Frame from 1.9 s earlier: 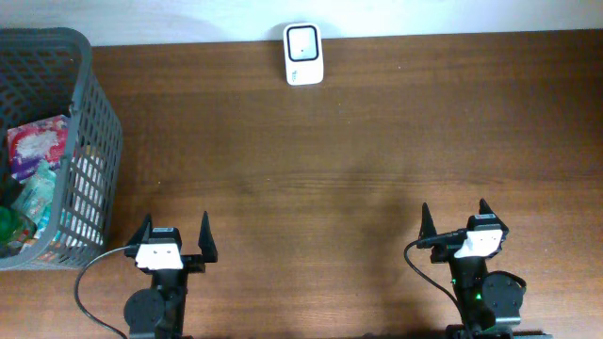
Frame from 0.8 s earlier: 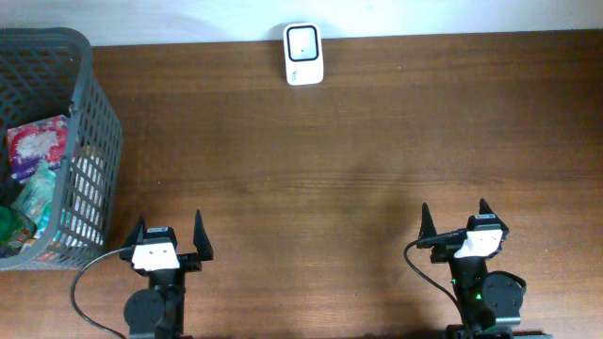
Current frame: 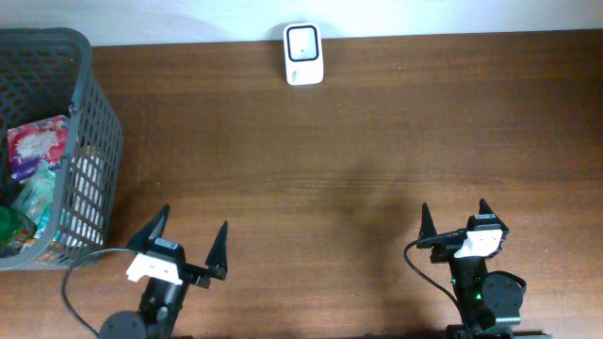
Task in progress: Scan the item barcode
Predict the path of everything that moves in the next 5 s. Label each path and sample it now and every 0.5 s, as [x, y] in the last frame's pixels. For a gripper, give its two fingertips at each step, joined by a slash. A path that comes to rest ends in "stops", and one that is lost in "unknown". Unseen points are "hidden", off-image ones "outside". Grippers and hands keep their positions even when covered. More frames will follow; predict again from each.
white tube with gold cap: [83, 193] [83, 193] [83, 193] [83, 193] [83, 193] [78, 184] [62, 150] [30, 83] [136, 71] [254, 136] [286, 152]
robot's left gripper: [166, 207]/[221, 221] [148, 204]/[209, 218] [85, 117]/[158, 123] outside [23, 160]/[65, 147] [77, 185]/[102, 183] [81, 185]/[87, 184] outside [110, 44]/[114, 42] [270, 134]/[274, 134] [275, 141]/[292, 139]

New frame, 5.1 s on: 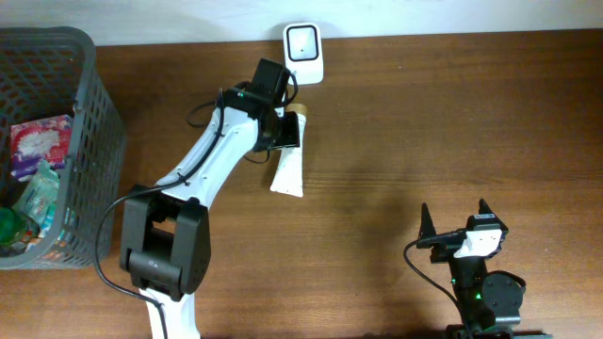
white tube with gold cap: [288, 152] [288, 152] [288, 152] [288, 152] [288, 152] [288, 152] [289, 152] [289, 152] [297, 154] [309, 155] [309, 155]
red and purple packet: [41, 147] hidden [41, 147] [42, 147] [32, 109] [21, 71] [122, 104] [223, 137] [268, 151] [276, 151] [276, 151]
robot's left gripper: [272, 140]/[295, 137] [91, 96]/[150, 71] outside/[15, 96] [26, 146]/[66, 129] [62, 150]/[62, 150] [9, 73]/[9, 73] [210, 71]/[210, 71] [256, 135]/[256, 135] [290, 151]/[290, 151] [214, 78]/[256, 74] [45, 75]/[99, 49]

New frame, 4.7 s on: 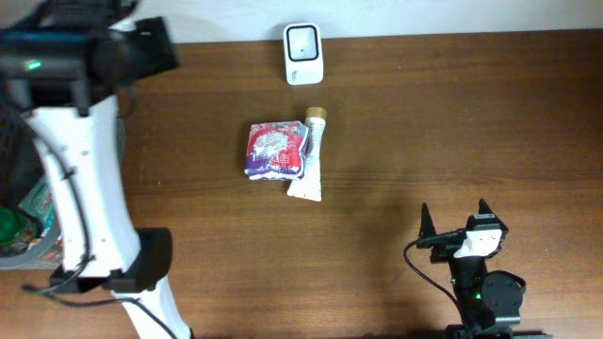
mint green soft pouch: [44, 191] [44, 191] [44, 191] [44, 191] [44, 191] [46, 191] [46, 191] [46, 191] hidden [279, 94] [283, 112]
small teal tissue pack: [57, 222] [57, 222] [57, 222] [57, 222] [57, 222] [57, 222] [62, 220] [71, 218] stops
robot's left gripper: [112, 62]/[162, 46] outside/[9, 71] outside/[41, 151] [42, 197]/[77, 188] [44, 190]/[79, 181] [60, 180]/[60, 180] [32, 172]/[80, 173] [50, 177]/[52, 177] [60, 29]/[62, 28] [306, 107]/[309, 108] [306, 143]/[308, 143]

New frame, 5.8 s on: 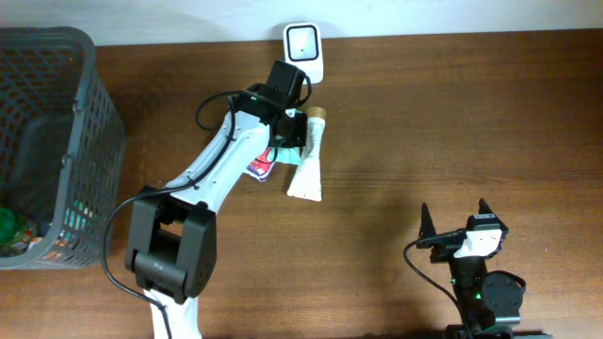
white tube with gold cap: [309, 155] [316, 154] [324, 155] stops
red and purple packet: [262, 148] [248, 144] stops
mint green soft pouch: [289, 138] [296, 148] [301, 147] stops
small teal tissue pack: [73, 218] [73, 218] [73, 218] [73, 218] [73, 218] [73, 218] [75, 217] [66, 204] [57, 191] [17, 58] [293, 65]
robot's left gripper: [288, 136]/[290, 136] [295, 148]/[298, 148] [289, 134]/[303, 135] [191, 62]/[248, 56] outside/[17, 64] [13, 171]/[60, 145] [40, 196]/[77, 162] [73, 219]/[94, 200] [79, 210]/[79, 210] [16, 53]/[16, 53] [303, 66]/[303, 66]

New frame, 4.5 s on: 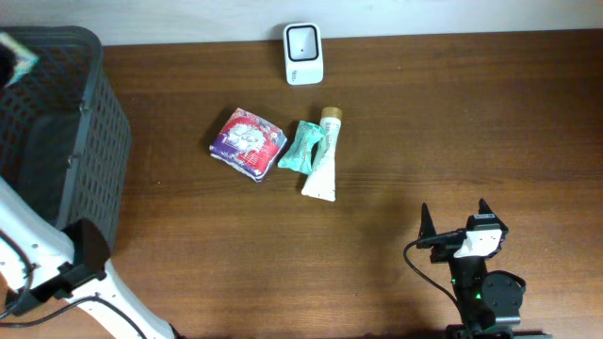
small teal tissue pack: [17, 58] [293, 65] [357, 102] [364, 123] [370, 144] stops
robot's left gripper: [16, 53]/[16, 53] [303, 66]/[303, 66] [383, 144]/[383, 144] [333, 60]/[363, 77] [88, 69]/[146, 46] [16, 165]/[54, 120] [39, 239]/[63, 199] [51, 244]/[62, 226] [54, 250]/[65, 232] [60, 247]/[60, 247] [70, 107]/[70, 107]

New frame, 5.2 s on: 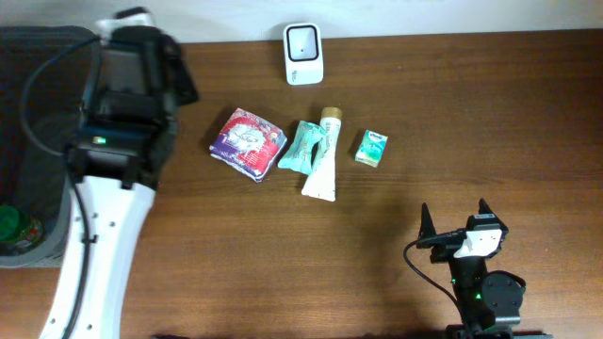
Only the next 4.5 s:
robot's left gripper: [154, 63]/[154, 63] [336, 134]/[336, 134] [352, 170]/[373, 177] [187, 102]/[252, 99] [73, 126]/[128, 93] outside/[4, 128] outside/[4, 179] outside/[7, 202] outside/[19, 205] outside/[21, 209]

